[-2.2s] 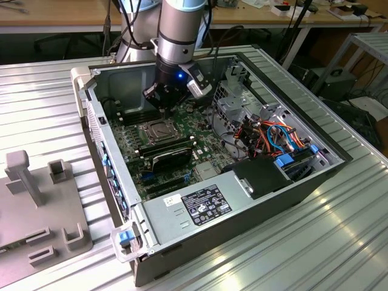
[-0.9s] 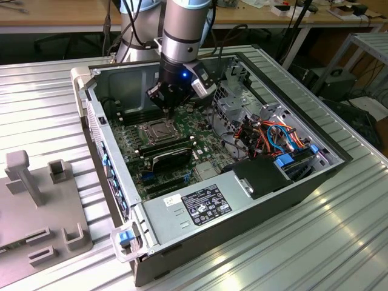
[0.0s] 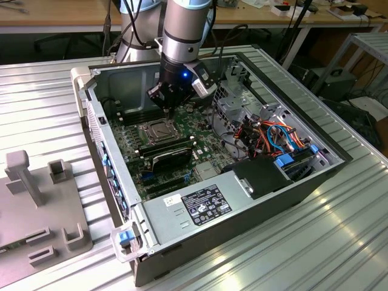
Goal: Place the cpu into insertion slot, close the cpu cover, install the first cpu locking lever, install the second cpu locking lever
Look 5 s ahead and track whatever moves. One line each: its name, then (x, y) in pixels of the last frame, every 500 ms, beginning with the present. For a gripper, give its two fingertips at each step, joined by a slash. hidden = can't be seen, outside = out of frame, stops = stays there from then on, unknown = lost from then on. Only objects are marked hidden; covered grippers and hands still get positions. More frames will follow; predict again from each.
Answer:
gripper: (170, 116)/(170, 116) (171, 118)/(171, 118) (172, 120)/(172, 120) (174, 123)/(174, 123) (176, 124)/(176, 124) (178, 128)/(178, 128) (179, 130)/(179, 130) (173, 132)/(173, 132) (169, 132)/(168, 132) stops

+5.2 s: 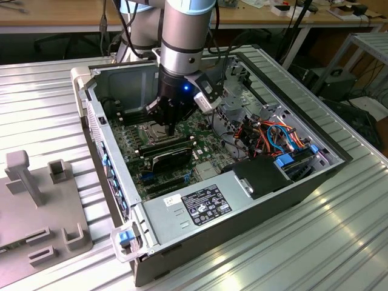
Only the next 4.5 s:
gripper: (170, 133)/(170, 133) (168, 134)/(168, 134) (165, 136)/(165, 136) (154, 143)/(154, 143) stops

